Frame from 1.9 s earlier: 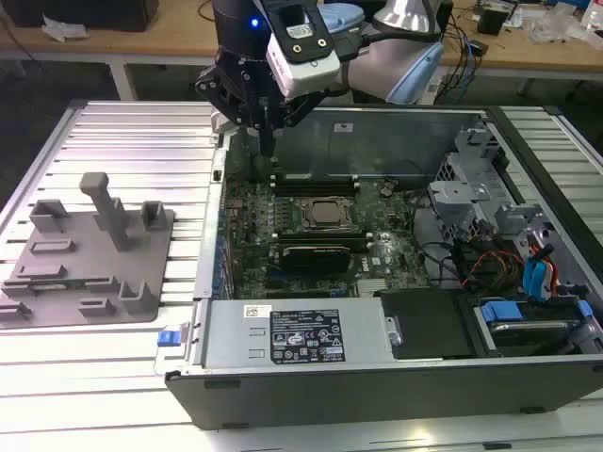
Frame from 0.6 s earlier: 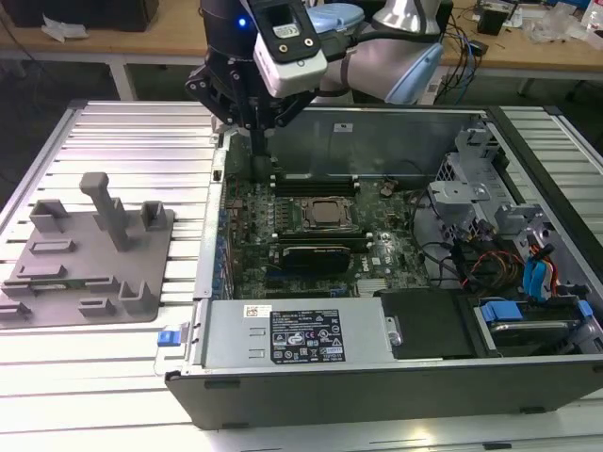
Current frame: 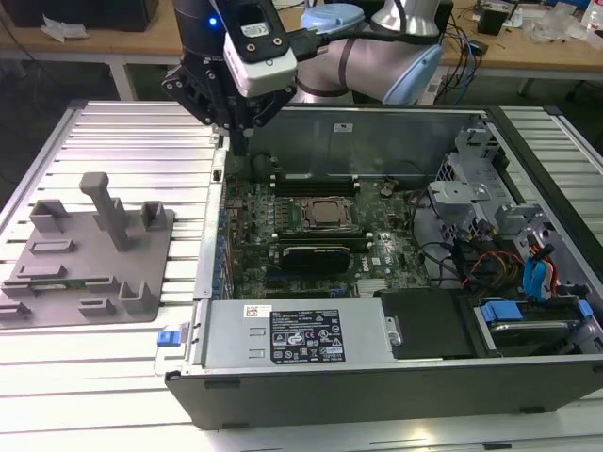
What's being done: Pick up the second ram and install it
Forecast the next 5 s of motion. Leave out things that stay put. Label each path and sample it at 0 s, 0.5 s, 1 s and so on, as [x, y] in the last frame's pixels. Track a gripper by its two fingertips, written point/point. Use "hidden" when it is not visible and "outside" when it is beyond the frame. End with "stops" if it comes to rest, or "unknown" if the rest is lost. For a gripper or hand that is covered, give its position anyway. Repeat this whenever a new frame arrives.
gripper: [243, 168]/[243, 168] [231, 168]/[231, 168] [222, 168]/[222, 168] [211, 168]/[211, 168] [195, 168]/[195, 168] [179, 168]/[179, 168] [157, 168]/[157, 168] [129, 168]/[129, 168] [110, 168]/[110, 168] [92, 169]/[92, 169] [69, 171]/[69, 171]

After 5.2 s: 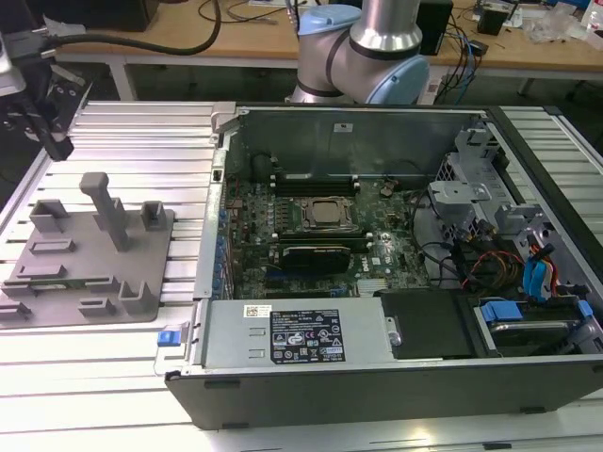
gripper: [65, 172]/[65, 172] [44, 176]/[44, 176] [27, 181]/[27, 181] [17, 190]/[17, 190] [15, 202]/[15, 202] [16, 215]/[16, 215] [21, 227]/[21, 227] [24, 234]/[24, 234] stops

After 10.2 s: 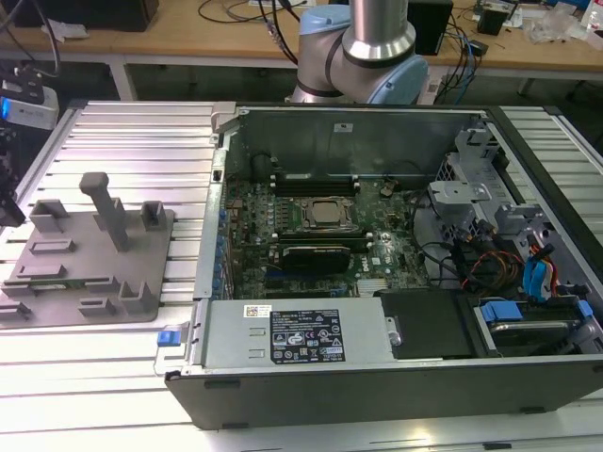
gripper: [14, 238]/[14, 238] [16, 240]/[16, 240] [17, 242]/[17, 242] [19, 245]/[19, 245] [21, 247]/[21, 247] [25, 253]/[25, 253] [27, 265]/[27, 265] [29, 274]/[29, 274] [31, 276]/[31, 276] [37, 278]/[37, 278] [43, 281]/[43, 281]

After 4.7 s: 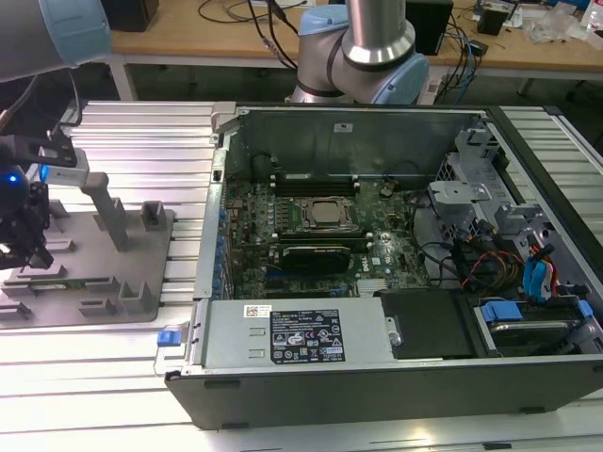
gripper: [40, 278]/[40, 278] [44, 282]/[44, 282] [46, 286]/[46, 286] [42, 288]/[42, 288] [43, 290]/[43, 290] [46, 283]/[40, 296] [47, 284]/[41, 300] [48, 287]/[43, 303] stops

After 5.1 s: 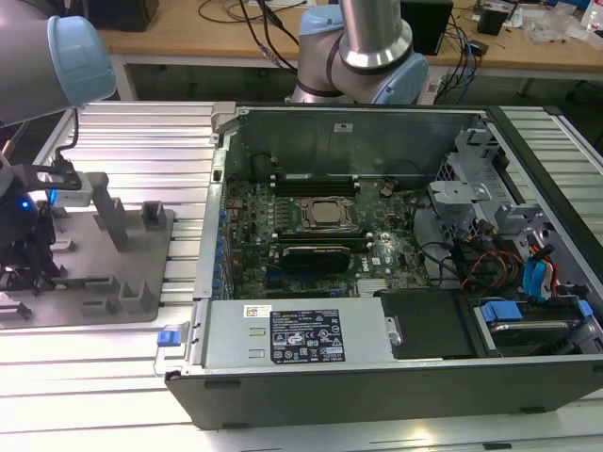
green RAM module: [58, 284] [57, 282] [55, 280] [53, 278] [52, 276] [49, 272] [44, 266] [38, 259] [30, 250] [23, 240] [19, 234]
gripper: [48, 291]/[44, 301] [46, 294]/[45, 298] [46, 296]/[46, 296] [45, 296]/[45, 296] [41, 290]/[41, 290] [36, 284]/[36, 284] [32, 279]/[32, 279] [27, 273]/[27, 273] [19, 262]/[19, 262] [12, 254]/[12, 254] [4, 244]/[4, 244]

